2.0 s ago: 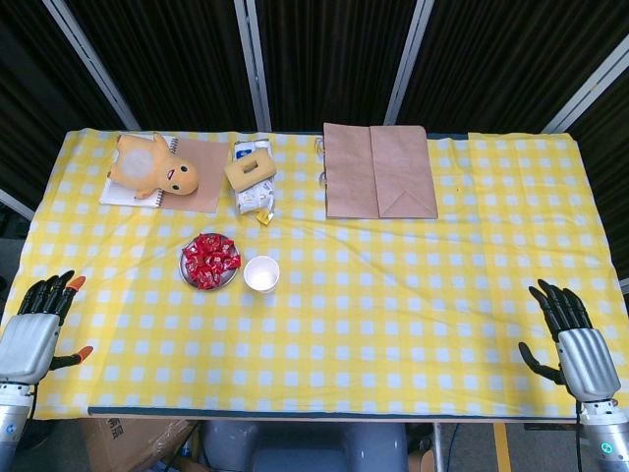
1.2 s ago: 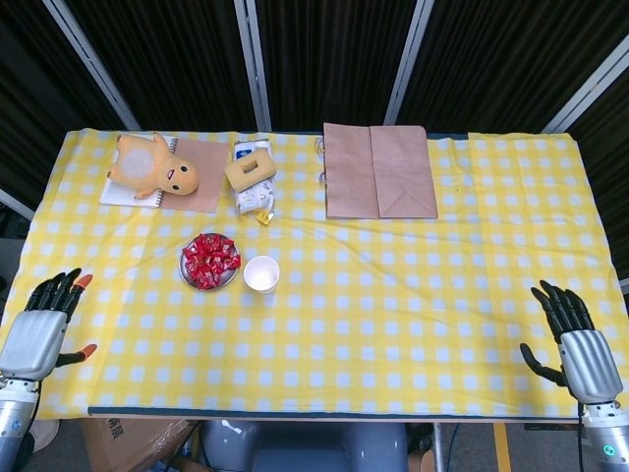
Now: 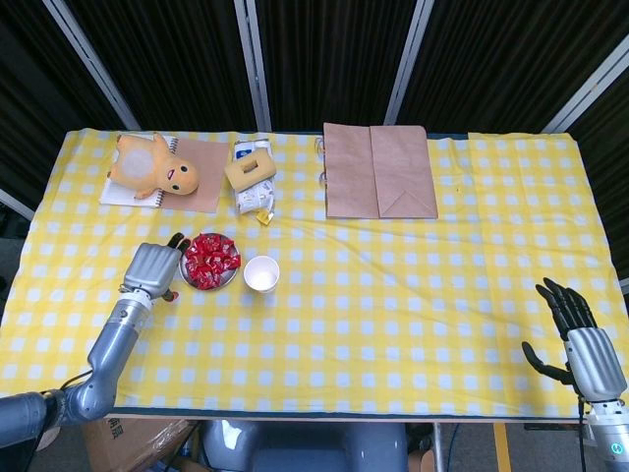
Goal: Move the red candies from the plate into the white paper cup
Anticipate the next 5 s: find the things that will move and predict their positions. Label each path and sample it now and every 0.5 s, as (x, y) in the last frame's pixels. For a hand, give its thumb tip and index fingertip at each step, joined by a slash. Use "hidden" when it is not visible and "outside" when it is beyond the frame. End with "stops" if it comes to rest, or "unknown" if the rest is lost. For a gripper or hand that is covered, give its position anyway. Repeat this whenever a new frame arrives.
red wrapped candy: (204, 273) (204, 273) (205, 273) (208, 269) (208, 269) (209, 268) (210, 267) (210, 267) (209, 265) (205, 262) (201, 256)
left robot hand: (176, 294)/(189, 242) (193, 289)/(206, 241) (194, 289)/(209, 243) (198, 286)/(211, 241) (198, 283)/(210, 238) (202, 280)/(212, 246) (205, 281)/(213, 249) (205, 280)/(214, 252) (205, 273)/(212, 254) (201, 268)/(209, 251) (197, 263)/(206, 246)

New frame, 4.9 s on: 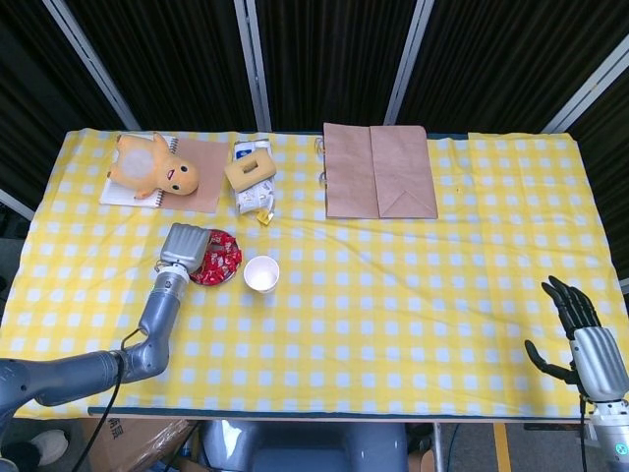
red wrapped candy: (201, 258) (200, 252) (216, 250) (242, 259) (259, 269) (259, 270) (265, 280) stops
left robot hand: (198, 265)/(206, 247) (197, 259)/(205, 241) (212, 257)/(222, 239) (237, 267)/(248, 250) (254, 278)/(265, 260) (253, 280)/(265, 260) (254, 282)/(267, 258) (255, 277)/(267, 250) (215, 278)/(229, 244) (186, 282)/(200, 243) (189, 285)/(202, 246)

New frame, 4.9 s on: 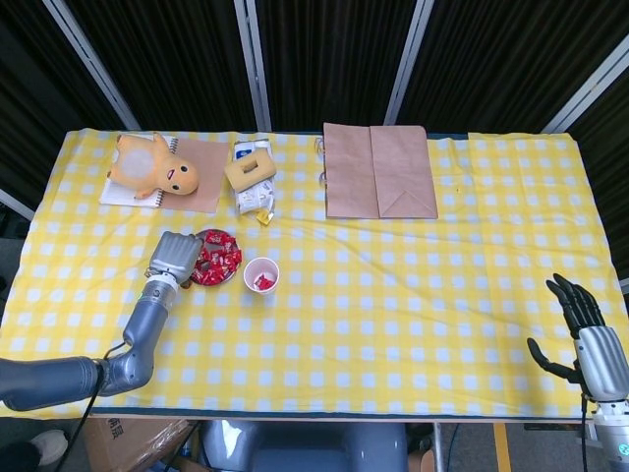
red wrapped candy: hidden hidden hidden hidden hidden hidden hidden hidden hidden (206, 254) (237, 259)
left robot hand: (189, 285)/(201, 246) (192, 284)/(204, 246) (199, 282)/(210, 249) (196, 280)/(208, 246) (196, 279)/(207, 248) (201, 278)/(210, 253) (202, 272)/(211, 252) (198, 265)/(206, 247) (195, 262)/(204, 245) (202, 260)/(212, 243) (231, 266)/(243, 250)

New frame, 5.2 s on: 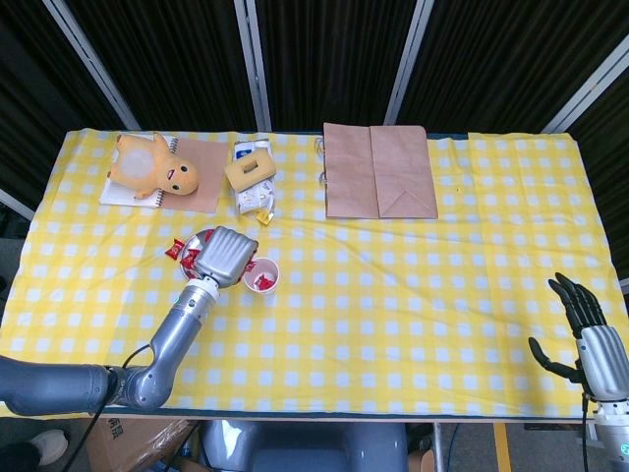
red wrapped candy: (248, 265) (266, 277) stops
red wrapped candy: (198, 277) (198, 277) (198, 277) (198, 277) (198, 277) (199, 277) (202, 277) (206, 277) (207, 276) (213, 276) (214, 275)
left robot hand: (242, 273)/(254, 257) (254, 280)/(265, 259) (252, 279)/(266, 249) (203, 280)/(217, 243) (190, 284)/(201, 245) (191, 287)/(200, 249) (197, 285)/(206, 250) (200, 284)/(208, 252) (200, 284)/(208, 254) (207, 284)/(216, 255) (209, 283)/(218, 255)

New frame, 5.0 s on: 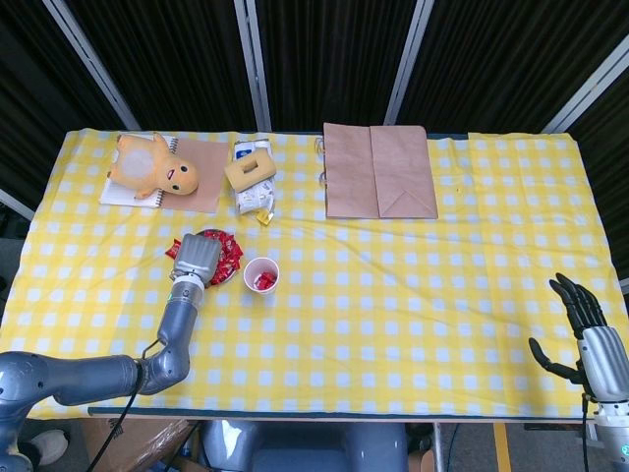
red wrapped candy: (214, 275) (207, 273) (206, 273) (210, 273) (208, 271) (205, 269) (209, 265) (226, 254) (248, 260) (264, 271) (257, 276)
left robot hand: (209, 283)/(218, 255) (204, 272)/(214, 242) (202, 277)/(212, 248) (203, 283)/(212, 254) (203, 280)/(211, 258) (200, 278)/(208, 259) (204, 273)/(213, 255) (222, 262)/(232, 243) (242, 271)/(255, 250) (258, 280)/(271, 258) (249, 280)/(262, 249)

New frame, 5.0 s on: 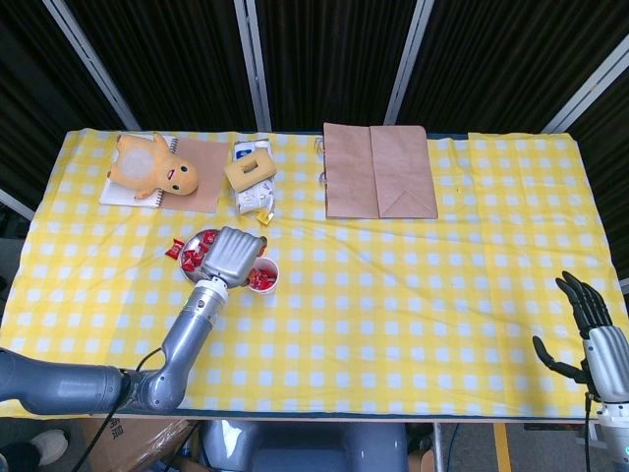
red wrapped candy: (175, 249) hidden (175, 249) (175, 249) (175, 249) (176, 249) (171, 250) (170, 237) (218, 250) (252, 263) (262, 270)
left robot hand: (249, 280)/(262, 249) (204, 272)/(217, 237) (168, 265)/(178, 224) (168, 264)/(174, 231) (173, 263)/(179, 237) (174, 261)/(181, 241) (169, 260)/(175, 241) (168, 249)/(174, 228) (214, 261)/(224, 240) (245, 274)/(258, 253) (255, 281)/(268, 260)

